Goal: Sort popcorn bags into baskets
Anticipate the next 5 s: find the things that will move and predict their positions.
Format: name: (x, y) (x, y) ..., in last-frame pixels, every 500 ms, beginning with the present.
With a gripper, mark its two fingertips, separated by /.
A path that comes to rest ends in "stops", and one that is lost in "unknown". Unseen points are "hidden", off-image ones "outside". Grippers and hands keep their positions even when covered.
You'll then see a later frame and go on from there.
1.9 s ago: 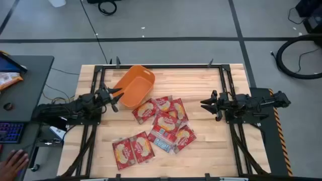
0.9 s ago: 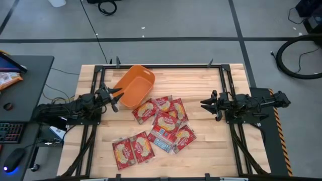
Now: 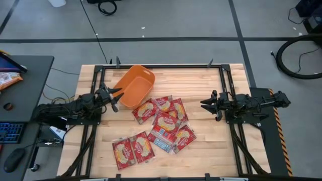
red popcorn bag: (145, 111) (145, 111) (145, 111) (145, 111) (145, 111) (145, 111) (145, 111) (145, 111) (145, 111) (144, 109) (143, 104)
robot's left gripper: (122, 88)/(125, 93) (122, 88)/(124, 93) (120, 85)/(121, 87) (116, 81)/(115, 81) (119, 83)/(117, 84) (139, 104)/(139, 106) (154, 115)/(156, 119) (153, 113)/(155, 121) (150, 111)/(151, 117) (149, 113)/(150, 116) (151, 115)/(151, 116)
robot's right gripper: (201, 106)/(201, 102) (201, 106)/(201, 102) (201, 106)/(201, 102) (203, 101)/(202, 98) (216, 89)/(214, 86) (218, 85)/(216, 83) (213, 84)/(212, 83) (210, 86)/(210, 84) (207, 87)/(207, 85) stops

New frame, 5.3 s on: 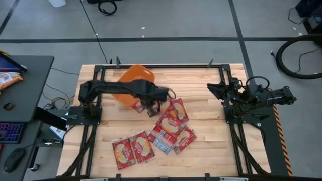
red popcorn bag: (143, 101) (141, 97) (138, 94) (136, 91) stops
red popcorn bag: (160, 105) (160, 105) (160, 105) (160, 105) (160, 105) (160, 105) (160, 104) (159, 103) (156, 96) (151, 86) (146, 84)
robot's left gripper: (149, 102)/(149, 103) (146, 86)/(146, 87) (137, 89)/(138, 91) (146, 94)/(149, 99) (161, 110)/(162, 115) (160, 108)/(161, 113) (162, 106)/(163, 112) (160, 106)/(161, 109) (160, 104)/(160, 104) (154, 91)/(154, 91) (139, 82)/(139, 82)

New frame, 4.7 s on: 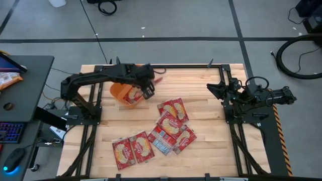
red popcorn bag: (149, 82) (143, 85) (137, 88) (132, 90) stops
red popcorn bag: (123, 154) (123, 154) (123, 154) (123, 154) (123, 154) (123, 152) (122, 144) (121, 136) (121, 129) stops
robot's left gripper: (149, 85)/(149, 85) (135, 83)/(135, 83) (133, 85)/(136, 88) (148, 102)/(150, 107) (144, 131)/(144, 137) (124, 148)/(127, 153) (120, 148)/(125, 150) (124, 128)/(124, 133) (127, 128)/(128, 133) (123, 129)/(125, 136) (125, 129)/(126, 137)

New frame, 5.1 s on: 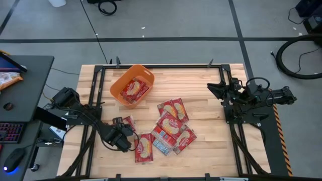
red popcorn bag: (121, 127) (121, 127) (120, 130) (132, 104) (141, 84) (135, 88) (131, 91) stops
red popcorn bag: (143, 148) (143, 148) (143, 148) (143, 148) (143, 148) (143, 148) (143, 148) (143, 148) (143, 148) (143, 130) (143, 126)
robot's left gripper: (125, 129)/(126, 137) (123, 131)/(124, 136) (123, 136)/(123, 136) (144, 122)/(144, 122) (143, 88)/(143, 88) (134, 85)/(137, 88) (146, 119)/(148, 123) (145, 139)/(145, 143) (143, 140)/(140, 145) (139, 124)/(142, 128) (140, 129)/(137, 134)

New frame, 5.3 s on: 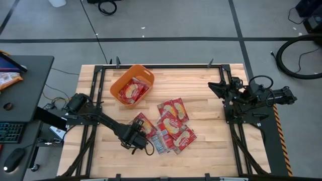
red popcorn bag: (143, 126) (143, 126) (144, 125) (141, 109) (137, 88) stops
red popcorn bag: (171, 125) (171, 125) (171, 125) (171, 125) (171, 125) (171, 125) (171, 125) (171, 125) (171, 125) (170, 124) (166, 115)
robot's left gripper: (138, 128)/(135, 135) (141, 129)/(138, 134) (139, 130)/(139, 131) (146, 107)/(147, 108) (137, 86)/(139, 87) (153, 105)/(153, 111) (164, 121)/(164, 127) (171, 128)/(168, 135) (171, 125)/(167, 132) (169, 126)/(166, 131) (164, 120)/(164, 121)

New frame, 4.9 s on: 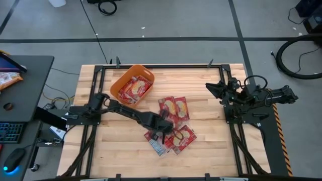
red popcorn bag: (168, 120) (157, 96) (140, 84) (134, 85) stops
red and blue popcorn bag: (158, 140) (158, 140) (158, 140) (158, 140) (158, 140) (159, 138) (158, 129) (156, 123) (156, 123) (155, 121) (153, 118)
red popcorn bag: (169, 109) (166, 106) (166, 106) (166, 106) (166, 106) (166, 106) (165, 106) (164, 104) (164, 104) (164, 103) (163, 102)
robot's left gripper: (164, 124)/(164, 124) (156, 99)/(156, 99) (136, 85)/(137, 85) (143, 91)/(145, 94) (154, 119)/(152, 124) (158, 136)/(155, 141) (152, 123)/(154, 128) (157, 124)/(156, 129) (157, 125)/(154, 133) (154, 124)/(153, 127) (153, 118)/(153, 118)

